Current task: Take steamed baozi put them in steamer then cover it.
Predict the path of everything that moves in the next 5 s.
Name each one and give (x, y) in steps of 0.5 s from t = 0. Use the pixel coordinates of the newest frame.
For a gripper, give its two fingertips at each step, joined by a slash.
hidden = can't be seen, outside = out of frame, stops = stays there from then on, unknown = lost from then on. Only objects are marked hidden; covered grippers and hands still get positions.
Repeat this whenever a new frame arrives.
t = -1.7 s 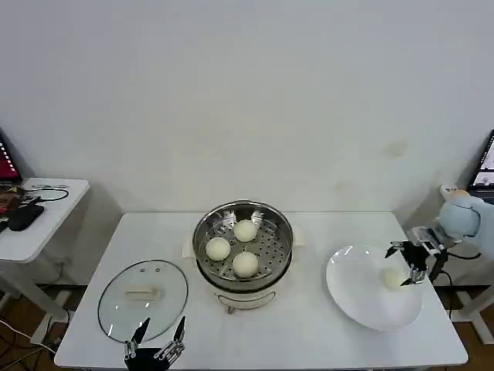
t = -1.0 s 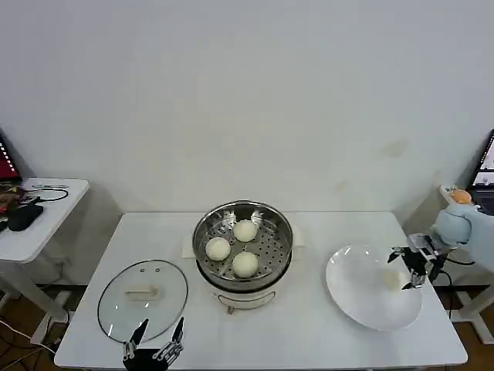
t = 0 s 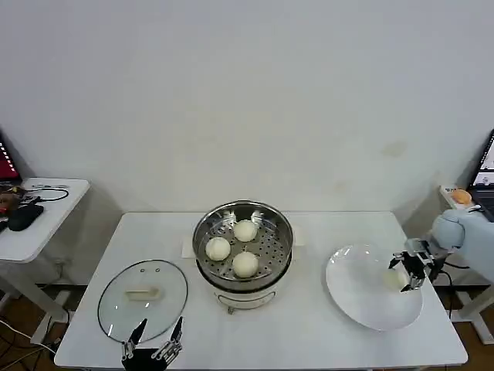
white steamed baozi: (394, 278) (395, 278) (394, 279) (391, 276) (377, 261) (343, 237) (307, 221) (281, 221) (268, 227) (266, 233) (267, 238)
robot's right gripper: (399, 294)/(389, 273) (400, 294)/(390, 274) (399, 291)/(390, 273) (399, 291)/(389, 272) (384, 271)/(374, 253) (345, 243)/(336, 224) (307, 228)/(299, 208) (280, 230)/(274, 210) (271, 239)/(265, 220) (267, 243)/(262, 224) (266, 248)/(262, 229)

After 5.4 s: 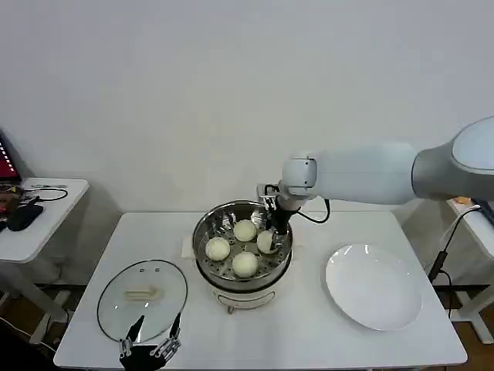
robot's left gripper: (146, 311)/(177, 309) (143, 311)/(174, 308) (135, 306)/(166, 303) (128, 301)/(160, 298) (126, 297)/(158, 297) (124, 296)/(156, 299) (121, 299)/(152, 308) (125, 296)/(150, 312) (125, 290)/(142, 307) (123, 285)/(133, 302) (125, 284)/(132, 300)
robot's right gripper: (269, 253)/(264, 231) (265, 244)/(261, 221) (264, 237)/(263, 213) (277, 219)/(286, 194) (302, 197)/(322, 177) (355, 218)/(383, 207) (361, 254)/(389, 247) (364, 271)/(392, 265) (366, 278)/(394, 271) (366, 281)/(394, 275) (364, 285)/(392, 279)

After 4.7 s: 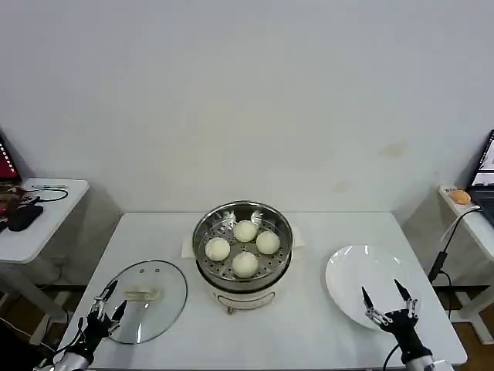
glass lid with cream handle: (143, 301) (143, 301) (143, 301) (143, 301) (143, 301) (143, 299) (138, 298) (127, 291) (117, 273) (115, 255) (127, 243)
robot's left gripper: (122, 284)/(131, 301) (128, 284)/(133, 298) (132, 284)/(137, 298) (138, 282)/(142, 294) (143, 277)/(146, 287) (147, 280)/(148, 282) (145, 282)/(145, 282) (130, 270)/(130, 270) (119, 254)/(119, 254) (117, 233)/(117, 233) (132, 220)/(132, 220)
robot's right gripper: (365, 283)/(393, 277) (363, 288)/(391, 281) (363, 289)/(391, 282) (365, 292)/(392, 285) stops

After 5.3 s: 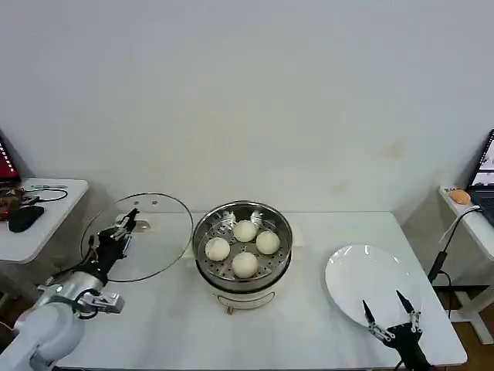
glass lid with cream handle: (137, 237) (153, 239) (170, 237) (184, 234) (199, 233) (212, 234) (222, 232) (228, 233) (235, 235) (238, 237) (241, 239)
robot's left gripper: (142, 214)/(142, 214) (159, 215)/(159, 215) (174, 215)/(174, 215) (189, 209)/(189, 209) (204, 210)/(204, 210) (217, 212)/(217, 212) (228, 209)/(228, 209) (234, 209)/(234, 209) (241, 210)/(241, 210) (247, 211)/(247, 211) (247, 213)/(247, 213)

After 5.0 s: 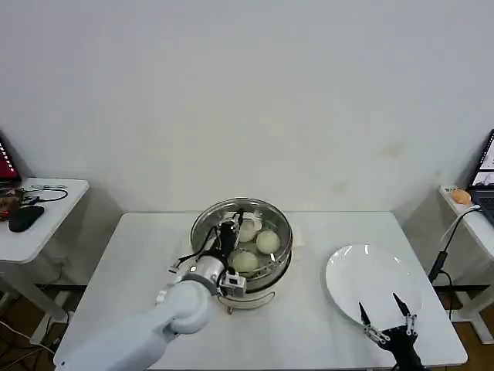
robot's left gripper: (247, 213)/(247, 213) (248, 212)/(248, 212) (250, 214)/(250, 214) (250, 216)/(250, 216) (250, 207)/(251, 228) (244, 205)/(246, 227) (246, 204)/(248, 219) (249, 217)/(249, 217) (249, 220)/(249, 220) (251, 218)/(251, 218) (252, 217)/(252, 222)

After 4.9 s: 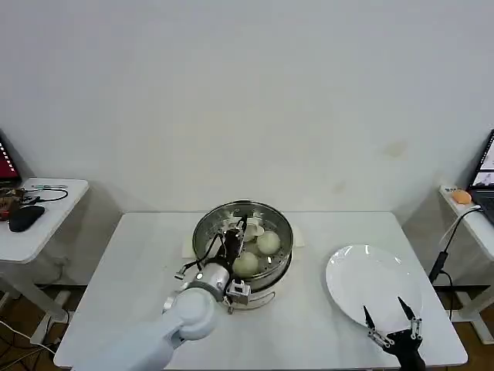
robot's left gripper: (252, 220)/(252, 220) (250, 208)/(251, 229) (241, 208)/(243, 229) (214, 204)/(228, 229) (179, 211)/(205, 227) (141, 235)/(168, 240) (135, 263)/(161, 267) (132, 273)/(158, 275) (131, 274)/(157, 276) stops
robot's right gripper: (366, 302)/(396, 295) (367, 302)/(397, 294) (367, 302)/(397, 295) (371, 301)/(400, 293) (375, 294)/(404, 287) (379, 291)/(408, 287) (377, 297)/(406, 293) (377, 298)/(405, 294) (376, 298)/(405, 295) (369, 299)/(398, 296) (367, 299)/(397, 296)

